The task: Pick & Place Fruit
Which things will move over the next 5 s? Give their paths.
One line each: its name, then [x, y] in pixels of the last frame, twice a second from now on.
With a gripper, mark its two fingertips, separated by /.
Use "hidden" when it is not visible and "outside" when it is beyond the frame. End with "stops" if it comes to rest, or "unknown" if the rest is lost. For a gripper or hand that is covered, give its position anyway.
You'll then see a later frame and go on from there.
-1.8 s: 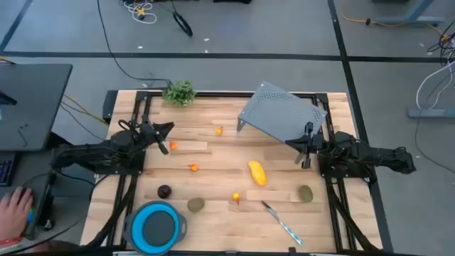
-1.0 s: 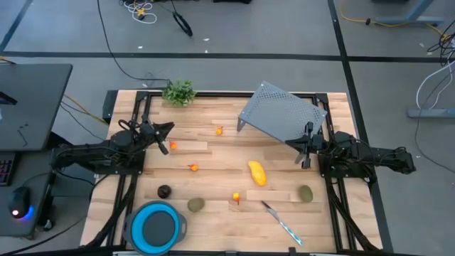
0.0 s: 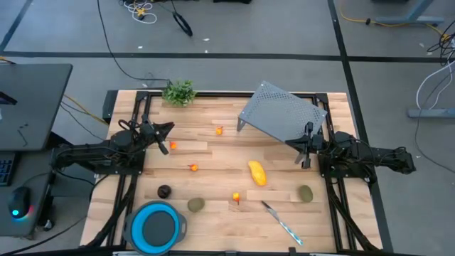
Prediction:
robot's left gripper: [174, 123]/[175, 125] [174, 123]/[175, 125] [174, 123]/[175, 125] [174, 123]/[175, 125] [176, 128]/[177, 129] [176, 140]/[175, 143] [187, 158]/[186, 163] [174, 189]/[173, 195] [162, 196]/[161, 210] [158, 194]/[158, 208] [155, 193]/[157, 205]

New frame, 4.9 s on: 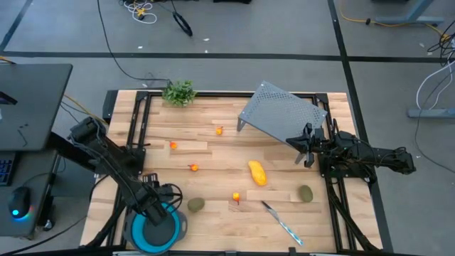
blue and gray colander: [156, 228] [156, 228] [160, 225] [166, 220] [177, 209] [199, 181] [217, 154] [216, 154] [216, 154] [216, 156] [215, 158]
robot's left gripper: [156, 193]/[157, 206] [158, 199]/[159, 206] [160, 204]/[160, 205] [166, 203]/[166, 204] [176, 185]/[176, 186] [195, 157]/[195, 158] [199, 130]/[199, 131] [198, 137]/[198, 137] [203, 138]/[204, 139] [205, 142]/[206, 142] [205, 143]/[206, 144]
robot's right gripper: [286, 140]/[286, 140] [286, 140]/[286, 140] [286, 141]/[286, 141] [286, 141]/[286, 141] [288, 148]/[288, 148] [285, 146]/[285, 146] [266, 148]/[266, 148] [235, 172]/[234, 168] [225, 180]/[223, 173] stops

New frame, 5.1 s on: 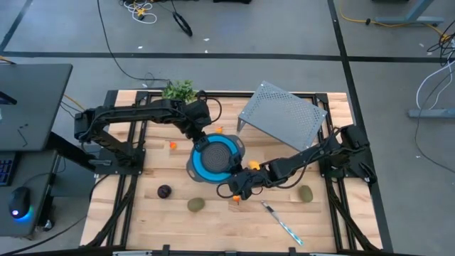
blue and gray colander: [215, 158] [218, 162] [219, 164] [219, 163] [226, 154] [238, 135] [254, 121] [270, 108] [286, 110] [294, 114] [298, 116]
robot's left gripper: [206, 142]/[206, 143] [209, 147]/[209, 148] [210, 147]/[210, 148] [211, 143]/[213, 148] [202, 118]/[206, 128] [204, 125]/[207, 136] [215, 133]/[215, 146] [215, 141]/[214, 155] [214, 144]/[213, 158] stops
robot's right gripper: [226, 177]/[225, 171] [231, 178]/[229, 172] [230, 181]/[229, 178] [230, 186]/[229, 185] [228, 180]/[227, 179] [241, 156]/[240, 155] [263, 134]/[263, 133] [265, 123]/[265, 122] [272, 124]/[273, 123] [284, 131]/[284, 130] [284, 129]/[285, 128]

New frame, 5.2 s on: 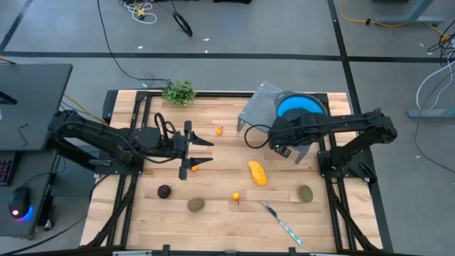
robot's right gripper: [288, 131]/[289, 130] [288, 132]/[289, 131] [287, 134]/[288, 133] [287, 136]/[289, 133] [284, 137]/[289, 129] [261, 154]/[264, 145] [257, 178]/[261, 170] [255, 181]/[261, 172] [253, 176]/[261, 167] stops

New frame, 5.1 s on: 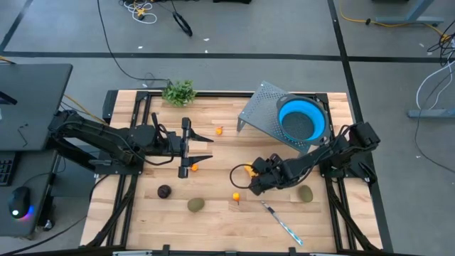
yellow mango: [255, 173] [253, 172] [254, 176] [252, 175] [269, 154] [286, 133] [297, 120] [300, 121] stops
robot's right gripper: [253, 176]/[260, 167] [252, 179]/[259, 169] [253, 182]/[260, 170] [250, 181]/[255, 171] [263, 149]/[270, 138] [291, 128]/[301, 119] [294, 127]/[306, 117] [288, 154]/[294, 140] [298, 190]/[305, 176] [306, 197]/[314, 184] [305, 197]/[315, 186]

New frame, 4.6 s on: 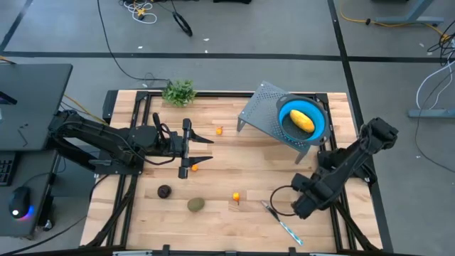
robot's left gripper: [214, 142]/[213, 157] [214, 143]/[213, 157] [214, 143]/[213, 157] [214, 143]/[213, 157] [214, 143]/[213, 157] [214, 142]/[213, 156] [214, 144]/[213, 158] [214, 147]/[213, 161] [212, 152]/[211, 165] [211, 156]/[209, 169] [211, 155]/[209, 169]
robot's right gripper: [306, 197]/[314, 185] [303, 196]/[313, 186] [301, 199]/[311, 190] [302, 201]/[312, 193] [302, 206]/[309, 199] [279, 169]/[287, 159] [281, 129]/[290, 120] [284, 124]/[295, 114] [282, 128]/[291, 117] [268, 172]/[272, 158] [266, 198]/[267, 184]

